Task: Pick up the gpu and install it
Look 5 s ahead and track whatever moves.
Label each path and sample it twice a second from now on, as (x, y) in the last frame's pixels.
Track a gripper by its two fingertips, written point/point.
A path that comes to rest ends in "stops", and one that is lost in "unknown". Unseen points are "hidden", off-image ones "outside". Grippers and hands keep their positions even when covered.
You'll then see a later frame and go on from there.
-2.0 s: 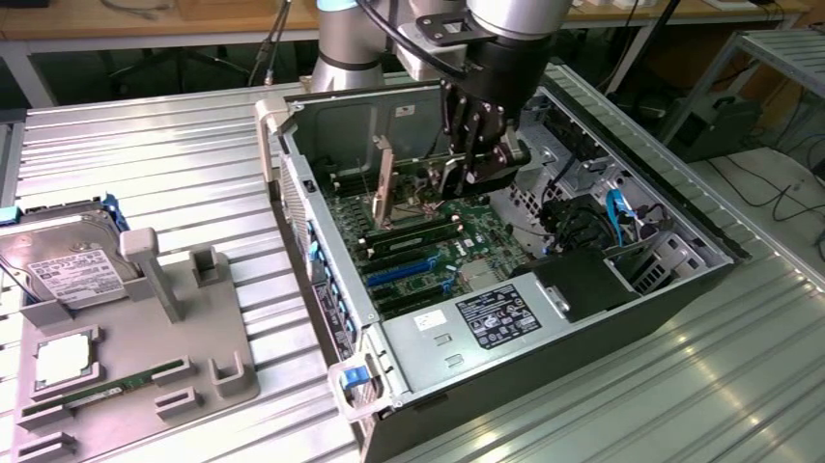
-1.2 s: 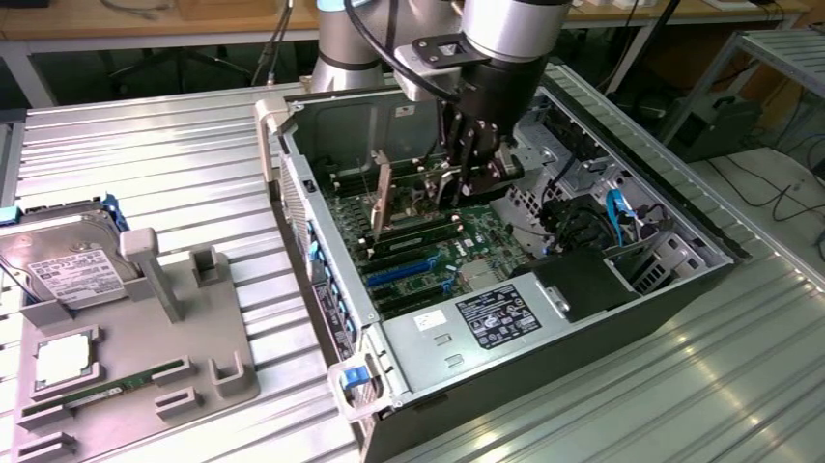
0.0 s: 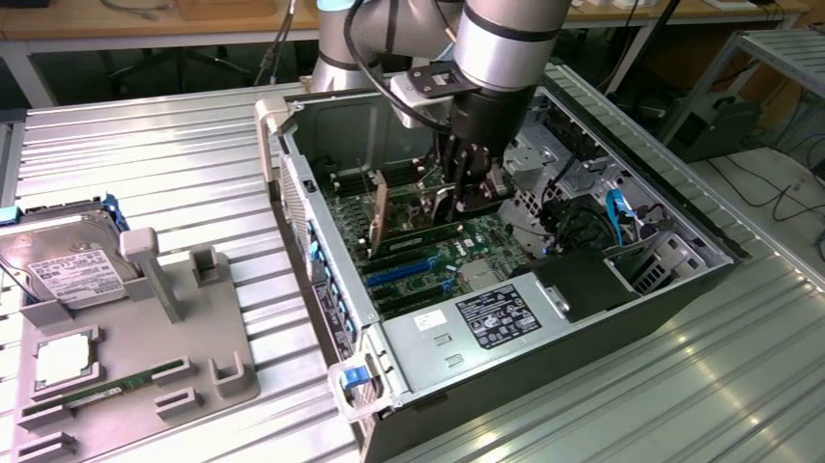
graphics card with metal bracket: (442, 208) (440, 213) (438, 217) (436, 220) (435, 221) (430, 225) (425, 229) (420, 231) (417, 234) (414, 237) (413, 239)
gripper: (449, 205)/(456, 217) (447, 210)/(454, 222) (446, 215)/(452, 226) (444, 218)/(450, 229) (443, 221)/(449, 232) (439, 225)/(446, 236) (433, 227)/(440, 238) (429, 228)/(435, 239) (427, 231)/(433, 243) (423, 234)/(429, 246) (424, 237)/(430, 249)

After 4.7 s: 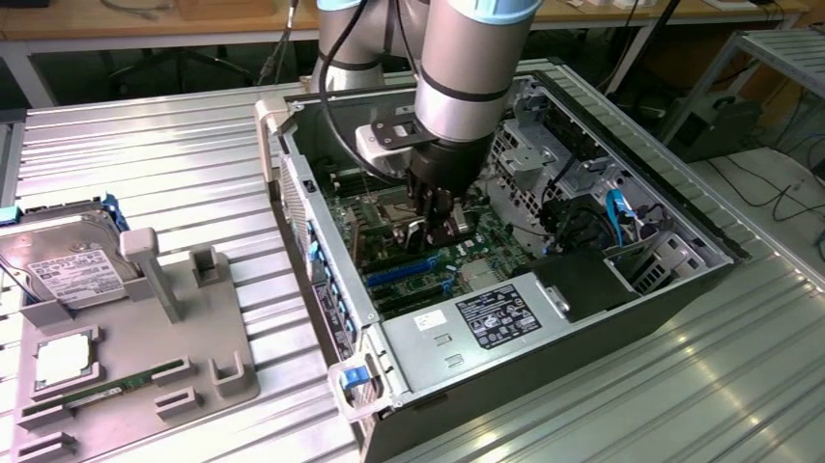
graphics card with metal bracket: (414, 238) (412, 240) (410, 241) (409, 243) (407, 245) (405, 247) stops
gripper: (423, 235)/(429, 247) (422, 238)/(428, 250) (421, 240)/(427, 251) (418, 242)/(424, 253) (418, 244)/(423, 256) (415, 246)/(420, 258) (413, 247)/(419, 259) stops

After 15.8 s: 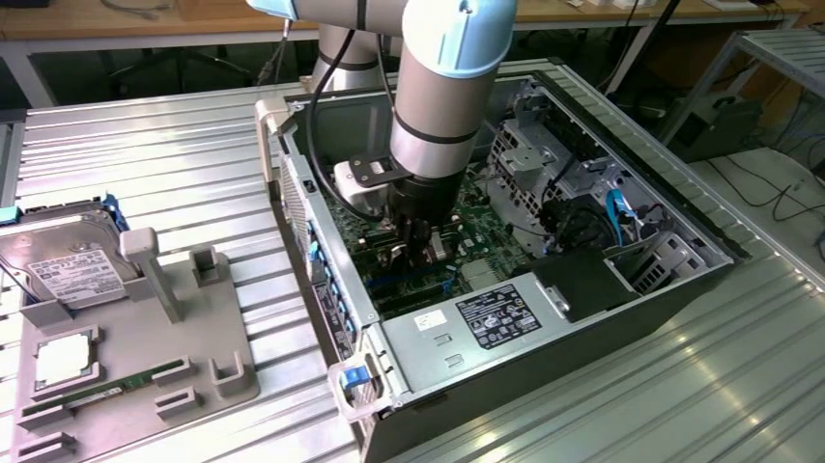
gripper: (404, 257)/(410, 268) (404, 257)/(410, 268) (404, 257)/(409, 269) (404, 257)/(409, 269) (404, 257)/(409, 269) (404, 257)/(409, 269) (403, 253)/(411, 270) (404, 251)/(412, 267) (406, 245)/(414, 261) (409, 235)/(417, 252) (411, 227)/(420, 244)

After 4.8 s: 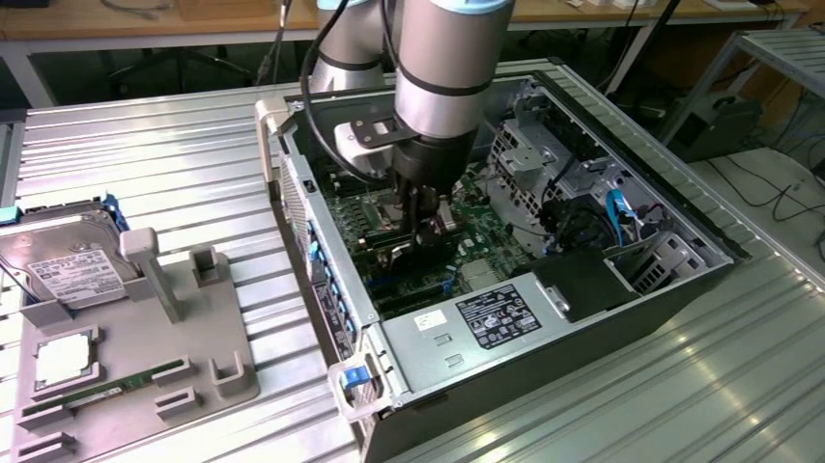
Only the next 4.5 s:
gripper: (410, 230)/(419, 247) (413, 223)/(422, 240) (415, 226)/(420, 236) (417, 231)/(418, 231) (417, 231)/(418, 231) (417, 231)/(417, 231) (398, 236)/(398, 236) (395, 237)/(395, 237) (390, 240)/(390, 240) (387, 243)/(388, 244)

